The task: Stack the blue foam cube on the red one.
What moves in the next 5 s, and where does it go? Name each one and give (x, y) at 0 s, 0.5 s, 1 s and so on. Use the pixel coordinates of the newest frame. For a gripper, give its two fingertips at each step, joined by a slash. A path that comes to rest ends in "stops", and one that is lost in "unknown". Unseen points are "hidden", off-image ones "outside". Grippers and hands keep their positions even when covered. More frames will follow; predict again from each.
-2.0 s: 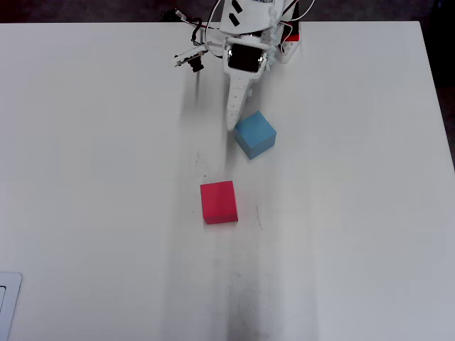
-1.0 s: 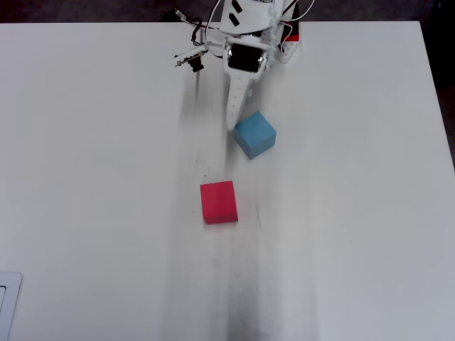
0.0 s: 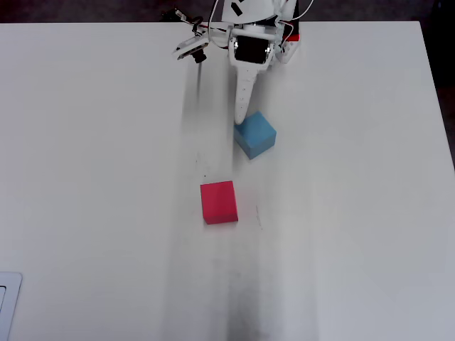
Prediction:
blue foam cube: (255, 135) (255, 135) (255, 135) (255, 135) (255, 136) (254, 140) (241, 145) (228, 150) (219, 160) (216, 177) (213, 188)
gripper: (240, 114)/(238, 118) (231, 103)/(238, 116) (228, 116)/(244, 134) (237, 124)/(250, 142) (244, 131)/(254, 148) (249, 138)/(254, 147) (248, 141)/(251, 150) (244, 134)/(243, 141) (217, 150)/(213, 158) (213, 171)/(210, 180) (215, 179)/(211, 188)

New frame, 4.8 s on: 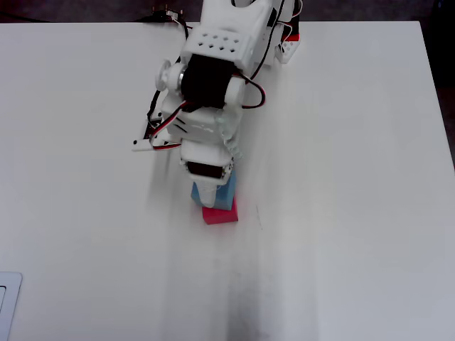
gripper: (216, 176)/(213, 185) (213, 180)/(209, 189) (210, 181)/(200, 202) (215, 173)/(205, 195) (217, 145)/(209, 158) (212, 117)/(212, 117) (221, 119)/(221, 119) (217, 117)/(217, 117) (219, 117)/(219, 117) (222, 119)/(222, 119) (231, 123)/(231, 123)

